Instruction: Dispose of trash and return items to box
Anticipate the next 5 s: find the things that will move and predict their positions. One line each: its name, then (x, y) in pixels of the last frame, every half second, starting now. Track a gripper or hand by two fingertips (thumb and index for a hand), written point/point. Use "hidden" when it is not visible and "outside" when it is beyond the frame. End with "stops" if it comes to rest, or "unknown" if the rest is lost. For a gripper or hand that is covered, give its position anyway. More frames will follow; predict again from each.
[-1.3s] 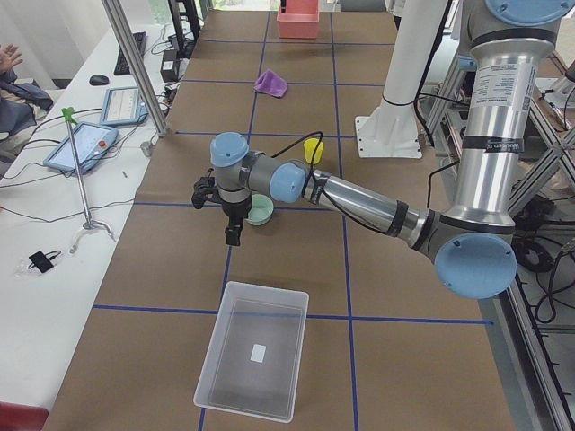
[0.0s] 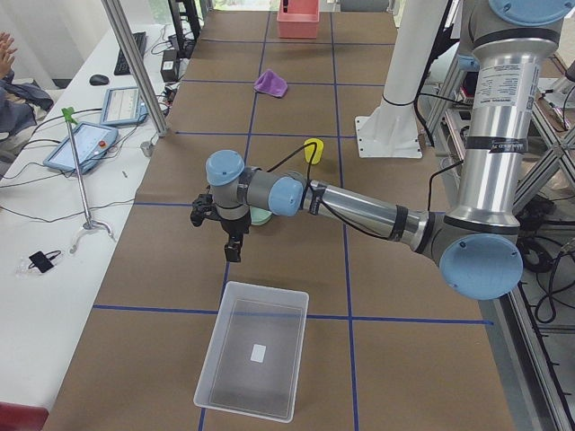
pale green bowl: (258, 210) (258, 210) (258, 210) (258, 210) (258, 210) (258, 210) (255, 211) (246, 212) (230, 257) hidden hidden
robot's left gripper: (237, 261)/(245, 235) (227, 270)/(237, 243) (228, 263)/(237, 236) (243, 241)/(248, 219) (255, 231)/(259, 211) (255, 231)/(258, 213) (257, 225)/(257, 220) (244, 219)/(244, 218) (220, 271)/(220, 270) (231, 314)/(231, 313) (243, 330)/(243, 329)

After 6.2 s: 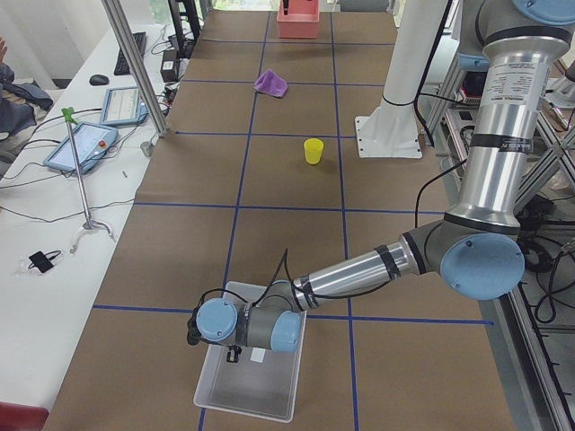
yellow cup: (314, 151) (314, 151) (314, 151) (314, 151) (314, 151) (314, 151) (314, 151) (311, 150) (305, 149) (299, 148) (278, 175)
human hand on the left: (7, 48)/(4, 40) outside outside outside (5, 55)/(4, 48) (21, 67)/(22, 64) (37, 79)/(41, 81) (45, 86)/(51, 91) (47, 89)/(53, 94) (49, 92)/(55, 98) (52, 93)/(57, 99)
human hand on the right: outside outside outside outside outside outside (40, 77)/(47, 83) (42, 78)/(48, 84) (45, 80)/(52, 86) (49, 82)/(55, 88) (53, 83)/(58, 89)
robot's left gripper: (242, 340)/(243, 337) (228, 320)/(234, 290) (243, 235)/(246, 208) (279, 178)/(278, 157) (300, 158)/(298, 141) (306, 160)/(304, 145) (312, 163)/(310, 148) (316, 161)/(314, 152) (315, 152)/(315, 152) (301, 153)/(301, 153) (277, 176)/(277, 175)
robot's right gripper: (286, 16)/(285, 8) (286, 16)/(285, 8) (286, 16)/(286, 9) (286, 20)/(285, 12) (282, 27)/(282, 19) (279, 32)/(280, 24) (279, 34)/(280, 26) (280, 35)/(280, 27) (278, 37)/(278, 29) (274, 49)/(275, 40) (275, 68)/(277, 60)

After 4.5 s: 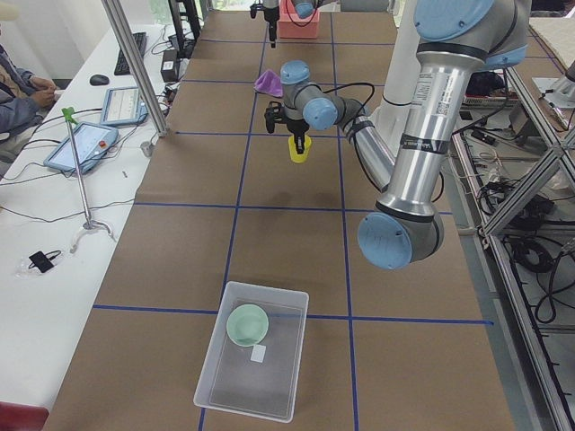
yellow cup: (299, 148) (278, 175) (257, 202) (255, 251) (253, 299) (251, 347) (251, 364) (248, 369) stops
purple cloth: (270, 84) (270, 84) (270, 83) (272, 64) (274, 46) (276, 27) (280, 15) (288, 7) (298, 1) (301, 3) (304, 5)
robot's left gripper: (300, 154)/(300, 153) (277, 176)/(277, 175) (253, 208)/(253, 207) (234, 252)/(234, 251) (238, 307)/(239, 306) (242, 360)/(243, 359) (244, 378)/(245, 377) (239, 382)/(243, 375) (212, 351)/(225, 321) (219, 274)/(227, 244) (244, 230)/(247, 203)
robot's right gripper: (274, 49)/(275, 41) (275, 68)/(277, 60) (272, 77)/(274, 69) (271, 74)/(271, 73) (268, 47)/(268, 47) (277, 17)/(277, 17) (281, 3)/(281, 3) outside outside outside outside

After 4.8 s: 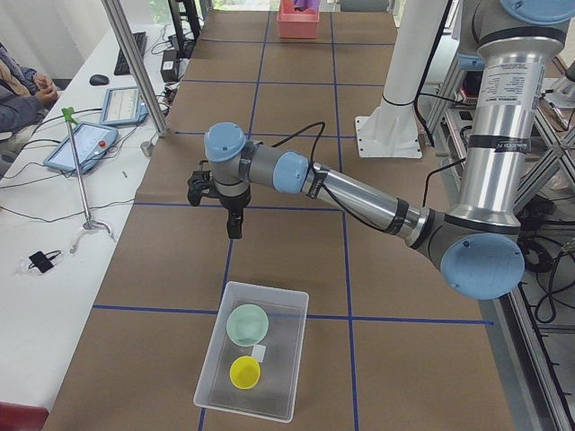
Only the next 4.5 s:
robot's left gripper: (237, 237)/(242, 210) (245, 227)/(249, 200) (246, 226)/(249, 199) (251, 220)/(255, 193) (262, 205)/(266, 179) (259, 229)/(266, 203) (251, 249)/(261, 222) (253, 255)/(262, 228) (259, 266)/(266, 237) (260, 280)/(265, 250)
robot's right gripper: outside outside outside outside outside outside outside (286, 2)/outside stops

